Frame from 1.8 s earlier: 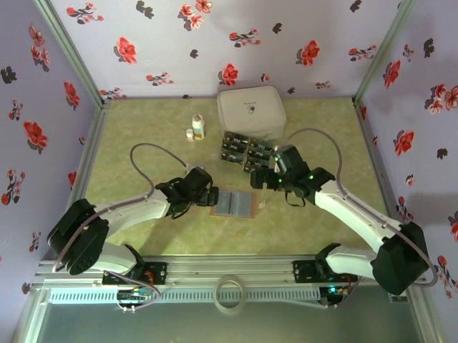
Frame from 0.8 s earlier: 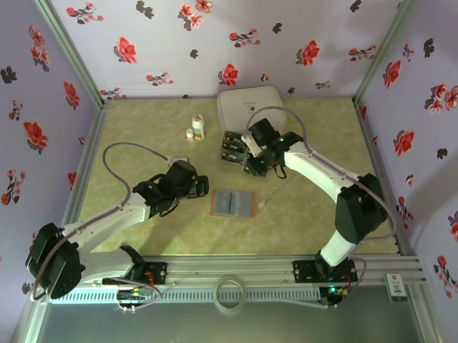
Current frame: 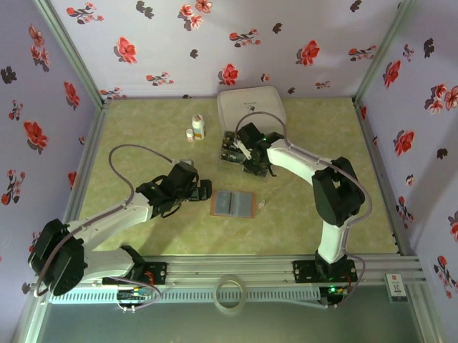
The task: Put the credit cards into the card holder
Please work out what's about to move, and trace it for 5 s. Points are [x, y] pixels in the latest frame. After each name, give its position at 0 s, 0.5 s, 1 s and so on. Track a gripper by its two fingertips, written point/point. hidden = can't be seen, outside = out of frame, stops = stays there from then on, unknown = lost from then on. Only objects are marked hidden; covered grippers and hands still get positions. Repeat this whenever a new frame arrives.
black VIP card: [255, 169] [253, 169] [252, 169] [250, 169] [249, 170] [248, 172] [249, 170] [250, 172] [248, 182] [245, 190] [243, 191]
robot's left gripper: [181, 187]/[206, 185] [182, 186]/[207, 185] [182, 186]/[207, 185] [183, 187]/[207, 186] [183, 188]/[207, 187] [184, 189]/[208, 188] [183, 191]/[208, 191] [189, 193]/[214, 196] [193, 192]/[217, 198] stops
robot's right gripper: [255, 168]/[261, 163] [253, 170]/[258, 165] [253, 171]/[256, 168] [254, 169]/[257, 165] [256, 168]/[257, 167] [252, 170]/[252, 169] [248, 165]/[248, 164] [257, 173]/[258, 173] [254, 188]/[255, 188] [252, 190]/[252, 190] [249, 190]/[249, 190]

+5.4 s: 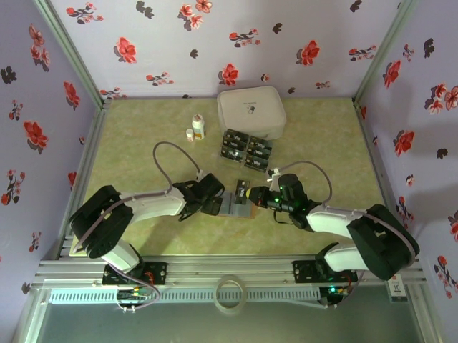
black VIP card: [242, 192] [242, 192] [240, 193] [238, 194] [237, 195] [236, 196] [235, 198] [235, 200] [236, 203] stops
robot's right gripper: [248, 192]/[248, 192] [248, 193]/[248, 193] [247, 193]/[248, 193] [244, 195]/[244, 195] [244, 197]/[244, 197] [242, 197]/[243, 198] [242, 200]/[242, 200] [242, 203]/[242, 203] stops

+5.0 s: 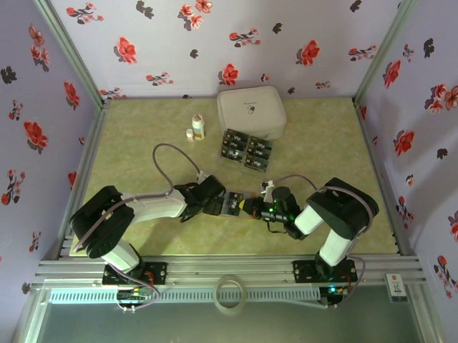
black VIP card: [235, 204] [233, 204] [231, 204] [230, 204] [230, 204] [230, 204] [226, 204] [223, 204] stops
robot's left gripper: [192, 196]/[216, 202] [192, 196]/[216, 202] [188, 193]/[213, 197] [181, 195]/[206, 199] [180, 196]/[204, 201] [180, 196]/[205, 201] [180, 196]/[205, 201] [181, 196]/[205, 201] [182, 195]/[206, 201] [177, 194]/[202, 198] [177, 199]/[201, 203]
robot's right gripper: [241, 205]/[241, 205] [236, 203]/[238, 204] [234, 198]/[241, 201] [243, 194]/[244, 194] [245, 201]/[245, 201] [243, 200]/[243, 200] [239, 200]/[239, 200] [233, 200]/[233, 200] [227, 199]/[227, 199] stops

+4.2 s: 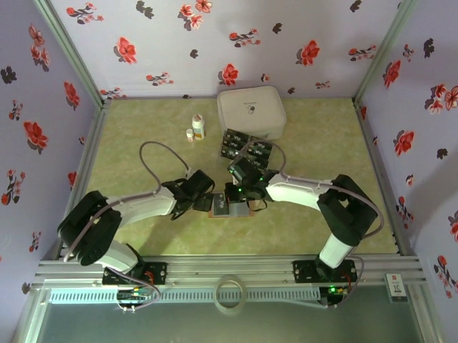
robot's left gripper: [181, 194]/[205, 199] [177, 196]/[202, 200] [178, 199]/[202, 203] [178, 198]/[203, 203] [180, 194]/[205, 198] [181, 203]/[206, 207] [182, 206]/[206, 211] stops
robot's right gripper: [228, 196]/[228, 196] [230, 200]/[230, 200] [227, 201]/[227, 201] [227, 201]/[227, 201] [239, 196]/[251, 195] [241, 199]/[252, 199] [242, 200]/[252, 201] [240, 202]/[250, 202] [241, 202]/[249, 202] [238, 200]/[245, 200] [232, 199]/[239, 200]

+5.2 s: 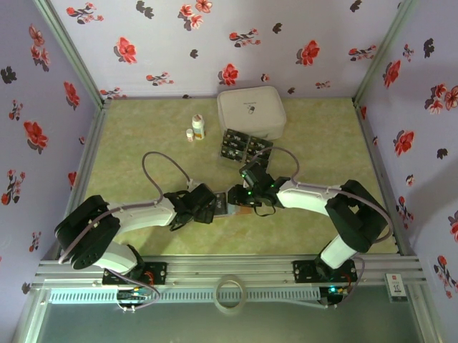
robot's left gripper: [183, 206]/[208, 211] [173, 200]/[198, 201] [170, 200]/[195, 201] [174, 199]/[199, 200] [181, 197]/[207, 200] [186, 202]/[211, 207] [184, 200]/[209, 206] [180, 198]/[206, 202] stops
robot's right gripper: [230, 199]/[238, 200] [218, 197]/[227, 198] [209, 199]/[218, 200] [226, 181]/[235, 183] [246, 158]/[260, 155] [251, 161]/[262, 158] [253, 161]/[263, 157] [253, 158]/[261, 154] [254, 159]/[262, 154] [254, 160]/[261, 156] [256, 161]/[260, 159]

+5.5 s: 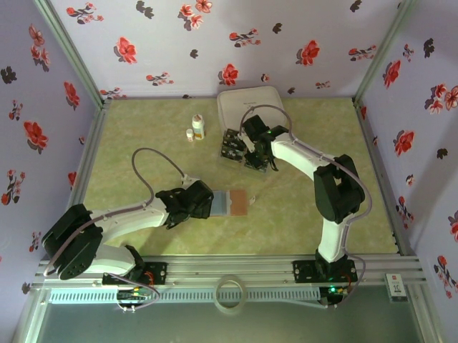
black VIP card: [256, 163] [256, 163] [256, 163] [256, 163] [255, 163] [253, 164] [252, 164] [251, 165] [251, 166] [250, 166] [246, 166]

